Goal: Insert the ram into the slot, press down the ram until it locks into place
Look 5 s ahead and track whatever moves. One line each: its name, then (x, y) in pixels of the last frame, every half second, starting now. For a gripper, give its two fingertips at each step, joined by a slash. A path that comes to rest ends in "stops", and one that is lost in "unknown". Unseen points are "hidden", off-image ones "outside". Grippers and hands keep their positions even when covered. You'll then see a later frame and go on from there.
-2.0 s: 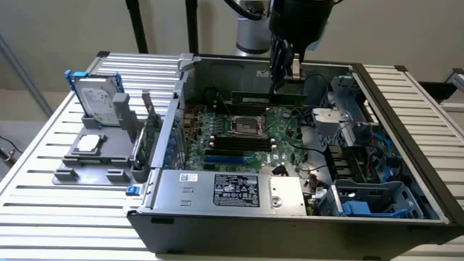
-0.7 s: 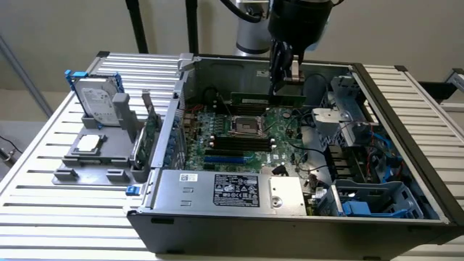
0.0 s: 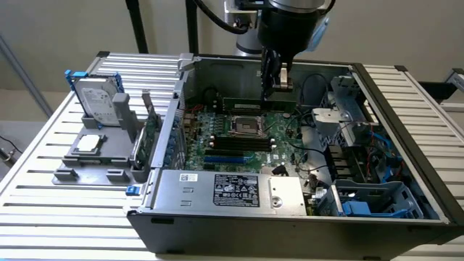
green RAM stick: (260, 105) (252, 109) (246, 112) (243, 115) (244, 116) (246, 117) (247, 119) (247, 122) (248, 125) (248, 128) (246, 132)
black robot gripper: (262, 103)/(263, 100) (255, 107)/(256, 104) (249, 110)/(250, 107) (246, 112)/(246, 109) (246, 113)/(247, 111) (248, 115)/(249, 112) (249, 118)/(250, 115) (249, 121)/(250, 118) (250, 124)/(250, 121) (250, 128)/(251, 125) (249, 131)/(249, 128)

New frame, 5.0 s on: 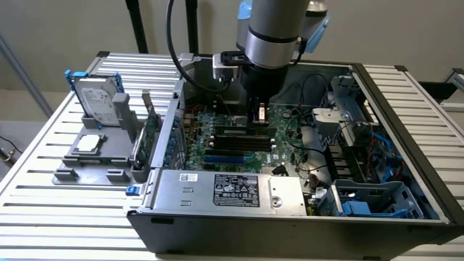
green RAM stick: (246, 132) (245, 134) (244, 136) (243, 139) stops
black robot gripper: (249, 131)/(249, 128) (248, 133)/(248, 130) (247, 136)/(248, 133) (246, 138)/(247, 136) stops

